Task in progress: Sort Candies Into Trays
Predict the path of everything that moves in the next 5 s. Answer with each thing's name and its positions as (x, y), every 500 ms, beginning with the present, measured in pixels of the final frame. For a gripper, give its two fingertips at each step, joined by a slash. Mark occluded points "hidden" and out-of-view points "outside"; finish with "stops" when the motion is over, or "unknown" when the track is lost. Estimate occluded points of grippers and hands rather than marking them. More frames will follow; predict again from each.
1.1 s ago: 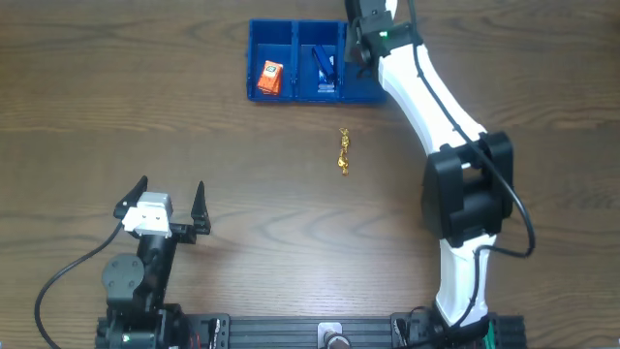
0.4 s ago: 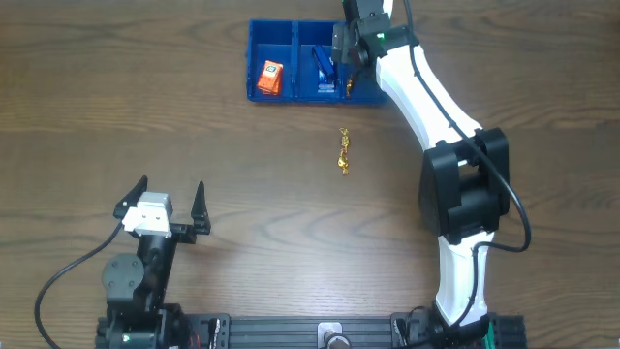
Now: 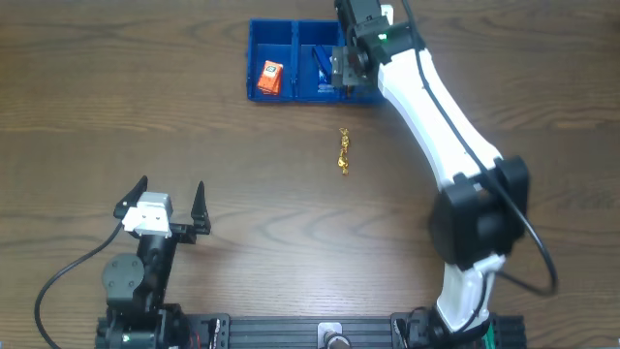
gold-wrapped candy: (343, 163) (343, 163) hidden hidden hidden hidden hidden hidden hidden hidden (360, 85)
right gripper: (339, 79)/(373, 79) (324, 153)/(358, 153) (325, 162)/(359, 162) (337, 162)/(349, 162) (339, 162)/(347, 162) (348, 132)/(355, 132) (358, 95)/(365, 95) (354, 94)/(367, 94) (339, 117)/(363, 117) (328, 136)/(360, 136) (330, 143)/(358, 143)

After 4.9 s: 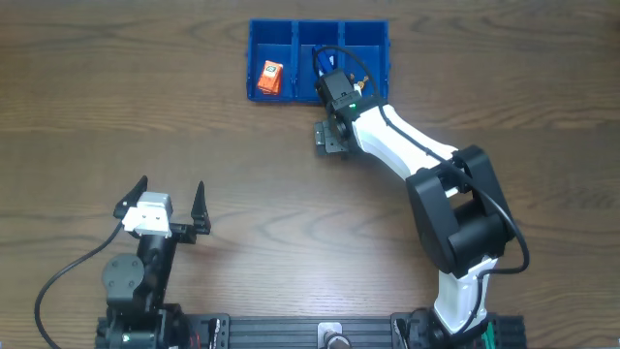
right gripper: (328, 143)/(359, 143) (337, 143)/(353, 143) (341, 143)/(349, 143) (343, 135)/(351, 135) (367, 65)/(374, 65) (361, 78)/(374, 78) (364, 75)/(400, 75) (430, 78)/(475, 79) (451, 140)/(508, 146) (441, 161)/(503, 167) (438, 165)/(499, 170)

